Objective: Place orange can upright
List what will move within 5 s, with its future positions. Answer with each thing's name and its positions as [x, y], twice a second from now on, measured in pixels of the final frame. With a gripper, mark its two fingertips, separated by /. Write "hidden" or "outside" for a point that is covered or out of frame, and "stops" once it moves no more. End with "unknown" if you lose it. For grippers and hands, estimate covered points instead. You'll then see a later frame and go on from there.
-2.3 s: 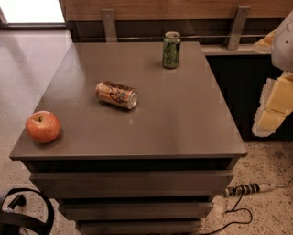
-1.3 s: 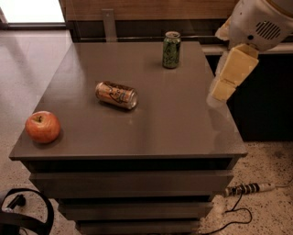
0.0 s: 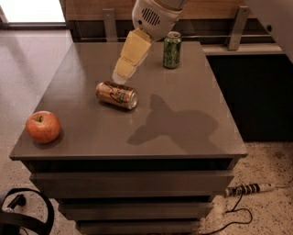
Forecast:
robot gripper: [118, 81]/[140, 25] [110, 85]/[132, 31] [109, 88]/[131, 36] [111, 90]/[134, 41] [110, 89]/[134, 42] [100, 91]/[126, 49] [95, 94]/[123, 56] [98, 100]/[128, 63] [97, 104]/[129, 67] [96, 107]/[129, 70] [99, 109]/[131, 76]

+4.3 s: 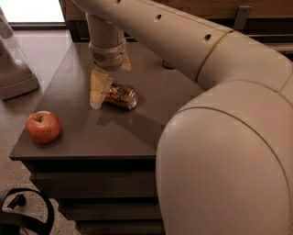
orange can: [117, 95] [117, 95] [117, 95] [117, 95] [117, 95] [116, 95] [115, 92] [115, 87] [118, 78] [120, 70] [119, 68]
robot gripper: [95, 106]/[128, 68] [98, 108]/[130, 74] [101, 111]/[132, 80] [107, 110]/[129, 85] [111, 106]/[124, 87] [111, 106]/[123, 87] [110, 104]/[123, 85] [110, 98]/[123, 79] [111, 89]/[123, 70] [113, 81]/[122, 63] [112, 79]/[119, 61]

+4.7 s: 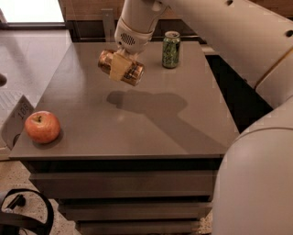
orange can: [121, 67] [118, 68] [115, 68] [113, 69] [112, 74] [109, 77] [108, 80] [108, 82] stops
robot gripper: [114, 78]/[122, 61] [111, 79]/[118, 62] [108, 80]/[115, 62] [105, 82]/[111, 64] [104, 85]/[110, 67] [101, 88]/[108, 69] [99, 90]/[106, 71] [99, 92]/[106, 73] stops

